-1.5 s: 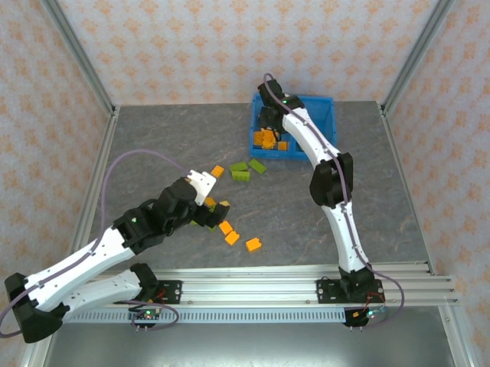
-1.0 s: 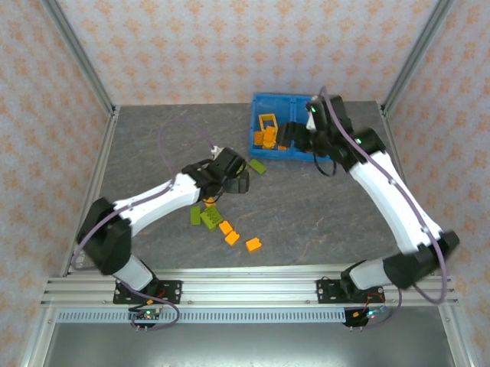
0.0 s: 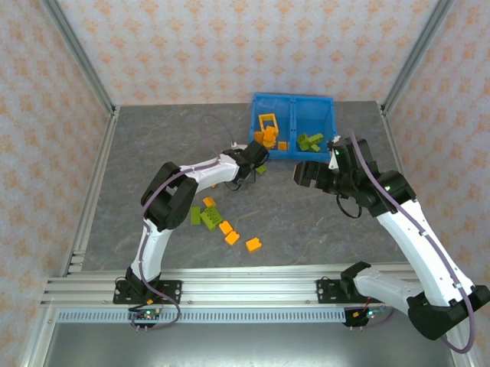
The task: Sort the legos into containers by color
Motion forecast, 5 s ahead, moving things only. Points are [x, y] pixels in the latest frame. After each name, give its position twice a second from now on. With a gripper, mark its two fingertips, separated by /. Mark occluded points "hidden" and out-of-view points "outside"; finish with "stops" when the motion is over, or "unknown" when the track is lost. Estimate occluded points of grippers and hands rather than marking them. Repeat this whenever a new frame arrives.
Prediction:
orange lego brick: [253, 245] [253, 245] [253, 245] [253, 245] [253, 245] [253, 245] hidden hidden hidden hidden [281, 145]
robot's left gripper: [229, 175]/[246, 175] [235, 168]/[250, 167] [301, 129]/[316, 132] [304, 133]/[323, 138] [281, 95]/[308, 98] [199, 140]/[228, 160] [193, 209]/[201, 243] [198, 215]/[202, 249] [198, 186]/[216, 215] [196, 178]/[217, 204] [182, 178]/[210, 192]
robot's right gripper: [299, 173]/[327, 179] [298, 174]/[325, 181] [318, 171]/[343, 182] [320, 174]/[345, 186] [316, 178]/[341, 189] [260, 219]/[286, 218] [242, 253]/[264, 243] [249, 244]/[258, 240] [265, 153]/[275, 153] [268, 127]/[278, 127] [269, 133]/[284, 132]

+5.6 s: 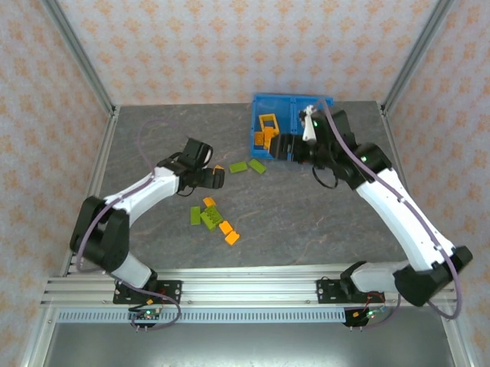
robot's left gripper: [195, 175]/[218, 178] [204, 178]/[220, 181] [209, 180]/[218, 182] [219, 154]/[228, 156] [272, 121]/[282, 124] [274, 108]/[291, 111] [229, 103]/[253, 112] [185, 191]/[202, 221] [189, 200]/[202, 230] [191, 199]/[205, 229] [193, 200]/[206, 230]
robot's right gripper: [273, 145]/[295, 147] [271, 179]/[293, 180] [269, 179]/[292, 181] [280, 170]/[304, 175] [297, 165]/[322, 174] [300, 166]/[324, 175] [271, 179]/[297, 183] [231, 170]/[256, 172] [228, 154]/[248, 168] [234, 164]/[245, 174] [244, 174]/[249, 178]

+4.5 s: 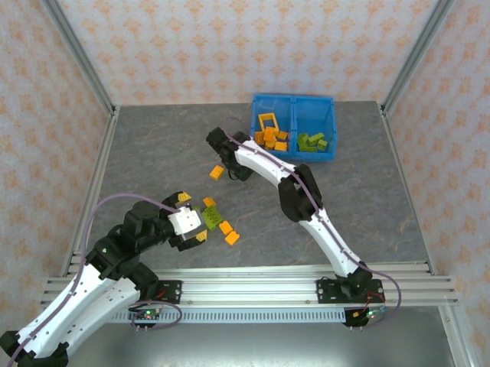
green lego brick: hidden hidden hidden [257, 166] [257, 166] [257, 166] hidden hidden hidden [283, 126] hidden
robot's left gripper: [191, 199]/[205, 229] [193, 200]/[206, 230] [203, 189]/[218, 220] [214, 176]/[234, 198] [206, 178]/[231, 190] [206, 178]/[226, 202] [212, 199]/[220, 230] [212, 200]/[219, 232] [212, 200]/[219, 232] [206, 189]/[219, 220] [179, 167]/[207, 186]
robot's right gripper: [234, 165]/[245, 174] [244, 174]/[249, 178] [264, 156]/[270, 160] [312, 123]/[319, 125] [305, 117]/[321, 123] [277, 144]/[297, 145] [255, 175]/[277, 169] [249, 170]/[264, 162] [256, 173]/[261, 170] [281, 134]/[288, 134] [310, 114]/[317, 117]

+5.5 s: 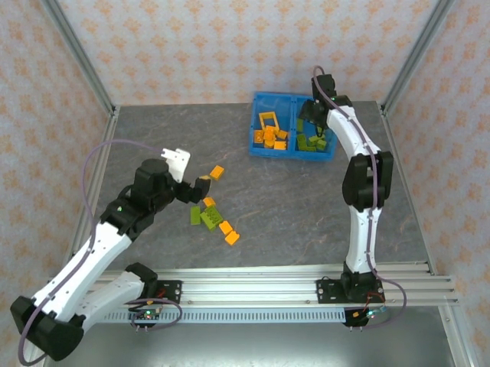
orange lego brick: [217, 172] [217, 172] hidden hidden [279, 109] [277, 109] [272, 123] stops
robot's left gripper: [178, 166]/[206, 177] [199, 157]/[225, 160] [208, 173]/[224, 177] [217, 174]/[224, 176] [263, 120]/[271, 122] [270, 118]/[279, 119] [270, 109]/[289, 112] [208, 116]/[233, 126] [159, 192]/[183, 222] [169, 211]/[181, 243] [175, 209]/[187, 242]
robot's right gripper: [305, 115]/[318, 120] [281, 150]/[303, 152] [283, 184]/[302, 186] [287, 189]/[305, 191] [300, 180]/[322, 184] [305, 180]/[327, 186] [306, 174]/[327, 183] [269, 186]/[292, 188] [210, 207]/[230, 201] [205, 205]/[216, 202] [208, 198]/[215, 196]

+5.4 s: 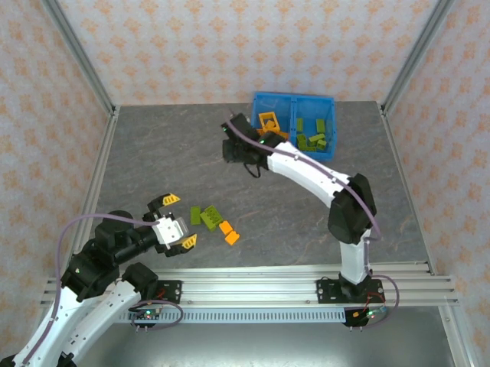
green lego brick: [214, 215] [214, 215] [214, 215] hidden [214, 215] hidden [215, 218] hidden hidden [287, 122] [318, 121]
robot's left gripper: [181, 200]/[196, 232] [182, 200]/[197, 232] [184, 198]/[200, 229] [199, 188]/[219, 203] [199, 223]/[217, 221] [199, 224]/[213, 220] [203, 224]/[212, 221] [198, 223]/[203, 222] [211, 191]/[216, 191] [290, 116]/[295, 117] [313, 123]/[319, 124]
robot's right gripper: [228, 151]/[235, 151] [274, 115]/[281, 116] [271, 107]/[285, 109] [263, 151]/[282, 151] [277, 187]/[297, 187] [276, 186]/[296, 186] [277, 184]/[297, 185] [273, 187]/[291, 190] [273, 186]/[291, 189] [317, 174]/[338, 181] [324, 178]/[345, 186]

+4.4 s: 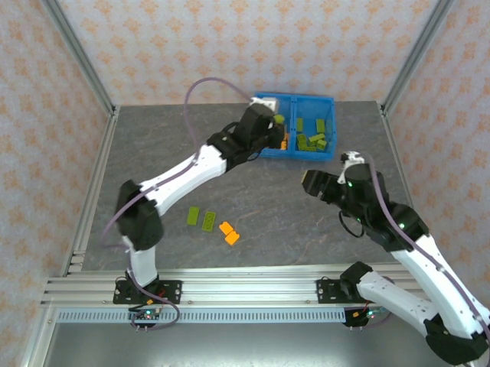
green lego brick: [279, 122] [318, 119] [317, 129] [316, 139] [315, 145] [315, 145] [315, 145] hidden hidden [315, 145] [314, 145]
green lego brick: [208, 222] [208, 222] [208, 222] [208, 222] [208, 222] [210, 222] [222, 211] hidden hidden hidden [309, 124]
robot's left gripper: [275, 128]/[280, 128] [314, 120]/[319, 121] [305, 107]/[322, 110] [227, 90]/[254, 94] [156, 179]/[183, 205] [167, 217]/[177, 249] [175, 220]/[182, 253] [201, 203]/[212, 236] [203, 179]/[228, 195] [176, 189]/[206, 189] [178, 199]/[204, 196]
robot's right gripper: [307, 175]/[327, 180] [324, 177]/[345, 186] [321, 180]/[342, 188] [285, 194]/[306, 196] [217, 215]/[237, 210] [202, 225]/[222, 221] [213, 218]/[220, 217] [258, 158]/[266, 159] [314, 124]/[321, 126] [305, 111]/[318, 115] [307, 129]/[324, 134]

